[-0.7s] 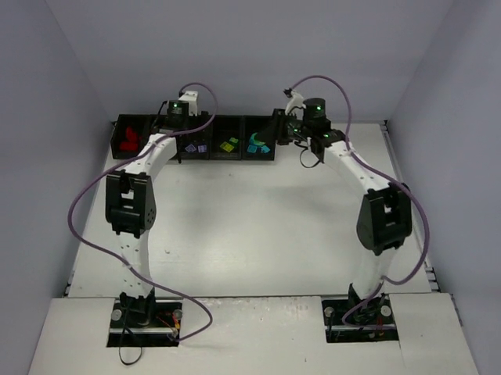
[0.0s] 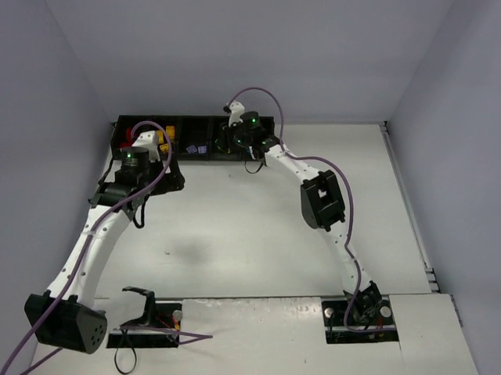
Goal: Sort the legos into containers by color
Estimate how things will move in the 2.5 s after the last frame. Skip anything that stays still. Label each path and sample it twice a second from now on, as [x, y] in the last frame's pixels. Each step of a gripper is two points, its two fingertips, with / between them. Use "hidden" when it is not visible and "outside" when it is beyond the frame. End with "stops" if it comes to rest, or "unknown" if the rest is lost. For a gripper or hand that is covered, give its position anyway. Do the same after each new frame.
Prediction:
robot's left gripper: [161, 183]/[183, 180] [152, 196]/[175, 192] [150, 199]/[173, 195] [140, 202]/[165, 198] [106, 210]/[137, 201] [99, 225]/[131, 215]
robot's right gripper: [216, 141]/[221, 139] [221, 142]/[226, 139] [215, 141]/[232, 133] [235, 115]/[262, 106] [316, 148]/[349, 145] [336, 174]/[370, 174]

